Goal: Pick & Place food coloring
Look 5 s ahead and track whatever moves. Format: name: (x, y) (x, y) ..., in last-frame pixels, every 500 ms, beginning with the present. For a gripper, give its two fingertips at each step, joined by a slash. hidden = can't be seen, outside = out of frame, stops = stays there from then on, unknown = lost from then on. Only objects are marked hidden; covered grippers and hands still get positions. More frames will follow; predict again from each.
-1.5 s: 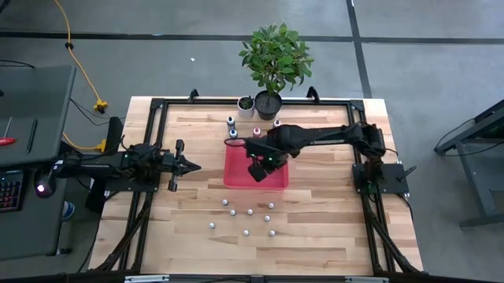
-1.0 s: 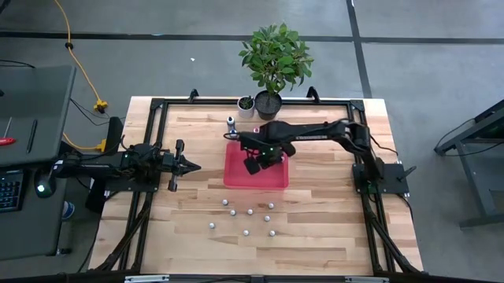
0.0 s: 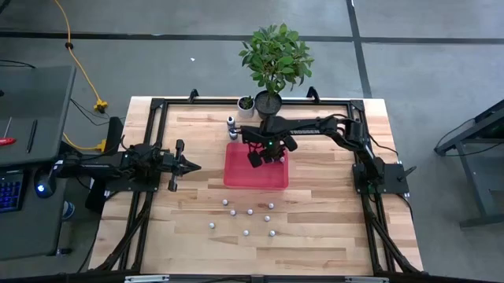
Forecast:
robot's right gripper: (272, 161)/(275, 160) (272, 159)/(275, 157) (272, 157)/(275, 156) (272, 157)/(275, 156) (271, 159)/(275, 157) (271, 159)/(275, 157) (270, 160)/(276, 157) (269, 160)/(275, 157) (270, 157)/(276, 154) (270, 163)/(277, 159) (277, 193)/(282, 186)

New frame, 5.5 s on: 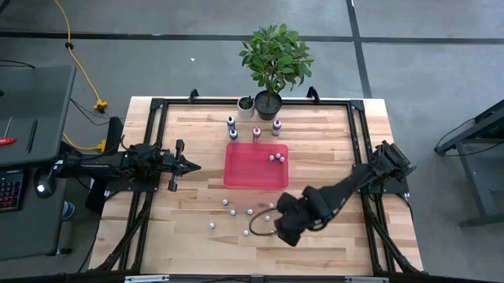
robot's right gripper: (292, 220)/(296, 213) (290, 230)/(297, 225) (273, 210)/(280, 207) (267, 207)/(275, 205) (269, 205)/(277, 203) (270, 204)/(277, 202) (269, 204)/(277, 202) (268, 205)/(276, 203) stops

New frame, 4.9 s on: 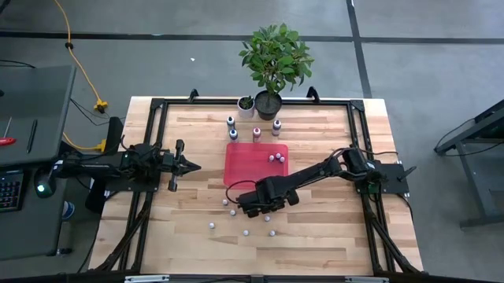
robot's right gripper: (270, 207)/(273, 206) (270, 207)/(272, 206) (269, 208)/(271, 207) (268, 198)/(270, 197) (264, 180)/(266, 179) (277, 167)/(278, 166) (274, 167)/(276, 166) (277, 162)/(278, 161) (278, 164)/(279, 163) (276, 164)/(278, 163) (276, 161)/(278, 159)

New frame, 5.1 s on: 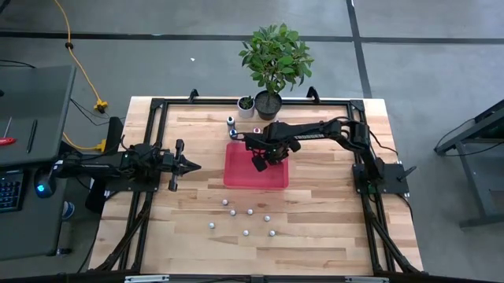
robot's right gripper: (276, 161)/(278, 159) (275, 161)/(279, 159) (275, 161)/(280, 158) (272, 156)/(278, 153) (271, 166)/(277, 161) (278, 194)/(280, 187) (276, 224)/(277, 216) (269, 237)/(271, 229) (273, 232)/(280, 229) (270, 232)/(278, 229) (269, 234)/(276, 232)

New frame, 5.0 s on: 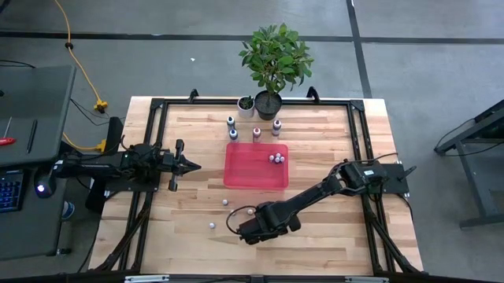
robot's right gripper: (269, 234)/(276, 232) (270, 233)/(276, 232) (272, 233)/(274, 233) (270, 230)/(272, 229) (262, 208)/(265, 207) (257, 177)/(258, 176) (259, 168)/(260, 166) (264, 163)/(265, 161) (260, 161)/(262, 160) (262, 153)/(264, 152) (267, 156)/(270, 155)

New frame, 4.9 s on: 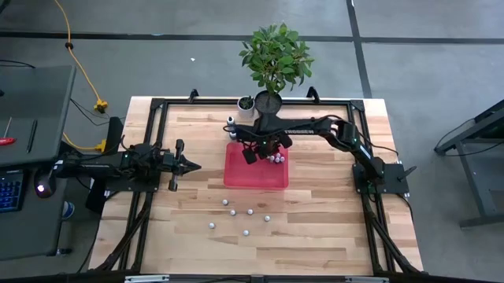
robot's right gripper: (267, 156)/(270, 155) (269, 153)/(271, 152) (272, 154)/(275, 153) (272, 155)/(275, 154) (271, 155)/(275, 153) (271, 152)/(277, 148) (271, 149)/(277, 145) (268, 163)/(272, 158) (270, 192)/(271, 185) (275, 213)/(275, 205) (271, 224)/(270, 216)

